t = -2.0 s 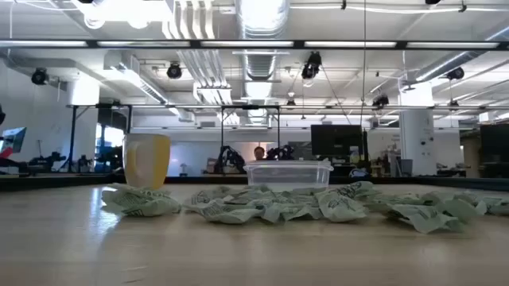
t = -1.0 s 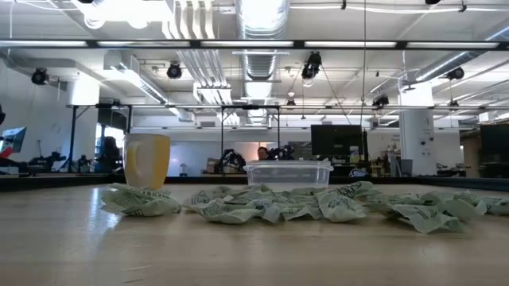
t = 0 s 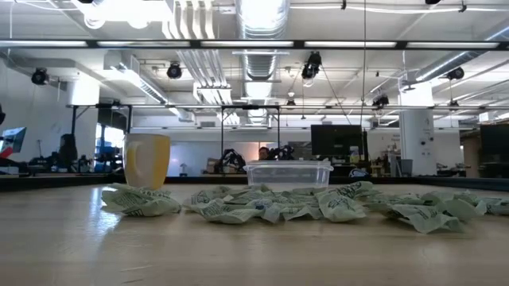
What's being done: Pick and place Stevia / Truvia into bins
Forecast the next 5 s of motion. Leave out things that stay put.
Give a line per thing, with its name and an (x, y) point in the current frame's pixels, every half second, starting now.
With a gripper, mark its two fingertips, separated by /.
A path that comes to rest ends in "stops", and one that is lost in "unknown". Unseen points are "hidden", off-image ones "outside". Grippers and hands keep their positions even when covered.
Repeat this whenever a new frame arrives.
robot's left gripper: outside outside outside outside outside (201, 26)/(201, 26) (199, 74)/(199, 74) (195, 108)/(195, 108) (177, 138)/(177, 138) (154, 147)/(152, 146) (149, 178)/(137, 180)
robot's right gripper: outside outside outside outside outside (338, 38)/(338, 39) (350, 57)/(349, 57) (355, 63)/(355, 64) (358, 66)/(357, 67) (361, 72)/(360, 72) (372, 95)/(371, 95)

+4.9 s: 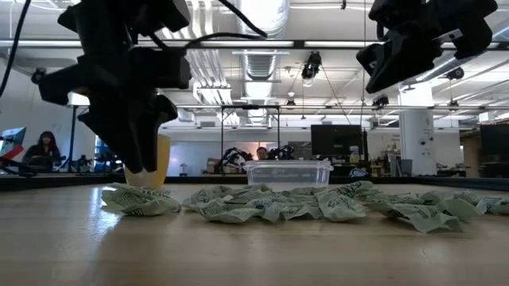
green stevia packet: (132, 192) (130, 192) (139, 183) (176, 171) (224, 158) (273, 145) (272, 174) (272, 186) stops
green stevia packet: (362, 193) (362, 193) (362, 193) (362, 193) (362, 193) (362, 193) (362, 193) (362, 193) (362, 193) (361, 191) (352, 182)
robot's left gripper: (151, 172)/(139, 173) (137, 191)/(127, 193) (135, 193)/(134, 193) (245, 115)/(245, 115) (269, 138)/(269, 141) (270, 127)/(271, 138) (263, 120)/(262, 125) (239, 128)/(234, 133) (215, 100)/(211, 102) (213, 78)/(210, 77) (205, 88)/(202, 87)
robot's right gripper: (371, 92)/(370, 92) (369, 93)/(368, 93) (370, 94)/(369, 94) (378, 107)/(377, 107) (388, 130)/(388, 130) (394, 145)/(393, 145) (387, 154)/(387, 154) (373, 169)/(372, 169) (369, 184)/(359, 181) (381, 203)/(371, 200) (367, 186)/(366, 186)

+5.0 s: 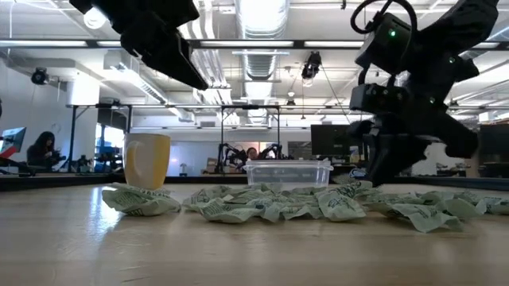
green stevia packet: (352, 182) (307, 116) (293, 186) stops
green stevia packet: (207, 195) (207, 195) (207, 195) (207, 195) (208, 195) (208, 189) (237, 149) (268, 157) (278, 183) stops
green stevia packet: (390, 198) (390, 198) (390, 198) (390, 198) (390, 198) (390, 198) (390, 198) (390, 198) (390, 198) (387, 194) (337, 144)
robot's left gripper: (205, 88)/(202, 87) (195, 104)/(192, 104) (188, 118)/(183, 119) (187, 146)/(175, 146) (209, 186)/(196, 192) (204, 194)/(198, 198) (236, 143)/(236, 143) (265, 137)/(266, 137) (269, 121)/(272, 131) (240, 119)/(240, 128) (200, 115)/(189, 124)
robot's right gripper: (367, 186)/(366, 186) (318, 123)/(318, 123) (301, 149)/(301, 147) (323, 129)/(319, 127) (355, 105)/(349, 106) (364, 100)/(358, 100) (370, 108)/(366, 109) (370, 113)/(365, 113) (385, 174)/(377, 172) (392, 197)/(387, 194) (333, 138)/(333, 138)

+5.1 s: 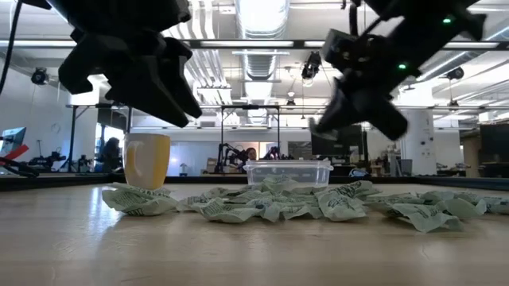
green stevia packet: (322, 130) (302, 166) (296, 184) stops
green stevia packet: (157, 195) (157, 195) (157, 195) (159, 195) (170, 190) (200, 165) (230, 141) (260, 144) (278, 172) (277, 178) (277, 178)
robot's left gripper: (199, 115)/(187, 123) (196, 119)/(184, 128) (183, 138)/(160, 145) (173, 159)/(150, 167) (174, 187)/(151, 197) (162, 194)/(161, 194) (226, 136)/(226, 136) (259, 120)/(259, 120) (271, 146)/(272, 151) (242, 129)/(241, 135) (227, 119)/(223, 125)
robot's right gripper: (317, 129)/(316, 129) (296, 138)/(296, 136) (299, 135)/(297, 129) (303, 121)/(300, 118) (308, 115)/(305, 112) (317, 119)/(314, 116) (343, 132)/(340, 130) (353, 127)/(350, 125) (371, 129)/(367, 128) (401, 168)/(392, 167) (394, 185)/(385, 184)

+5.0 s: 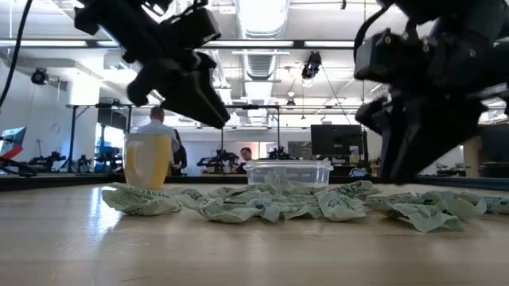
green stevia packet: (352, 191) (333, 169) (315, 147) (297, 125) (297, 159) (297, 180) stops
green stevia packet: (227, 195) (227, 195) (227, 195) (227, 195) (227, 195) (228, 195) (230, 195) (239, 188) (257, 171) (274, 156) (273, 173)
robot's left gripper: (227, 119)/(223, 125) (220, 102)/(215, 106) (205, 119)/(199, 124) (203, 123)/(196, 129) (206, 124)/(199, 129) (222, 161)/(209, 168) (236, 191)/(226, 197) (226, 190)/(225, 191) (266, 137)/(266, 138) (271, 145)/(271, 149) (245, 149)/(243, 157)
robot's right gripper: (394, 185)/(385, 184) (397, 202)/(394, 201) (373, 173)/(373, 173) (301, 124)/(301, 124) (298, 137)/(299, 136) (307, 124)/(307, 119) (316, 94)/(315, 92) (322, 99)/(321, 97) (323, 101)/(322, 99) (336, 113)/(334, 112) (393, 155)/(387, 156)

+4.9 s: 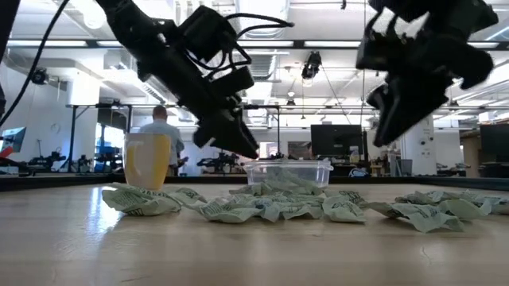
green stevia packet: (417, 199) (417, 199) (417, 198) (398, 184) (328, 145) (293, 137) (291, 175) stops
green stevia packet: (251, 191) (251, 191) (251, 191) (251, 191) (251, 191) (251, 191) (251, 191) (251, 191) (251, 190) (252, 188) (258, 148)
robot's left gripper: (255, 149)/(255, 157) (235, 118)/(228, 121) (224, 93)/(215, 94) (218, 97)/(209, 99) (189, 125)/(178, 127) (187, 126)/(175, 127) (207, 149)/(194, 154) (237, 174)/(226, 183) (239, 185)/(235, 190) (238, 194)/(235, 197) (228, 177)/(228, 177)
robot's right gripper: (385, 145)/(379, 147) (403, 167)/(396, 168) (413, 201)/(404, 201) (401, 199)/(400, 199) (318, 128)/(318, 128) (295, 130)/(295, 130) (296, 137)/(296, 134) (299, 110)/(298, 109) (304, 93)/(303, 93) (307, 97)/(305, 96) (339, 128)/(337, 126)

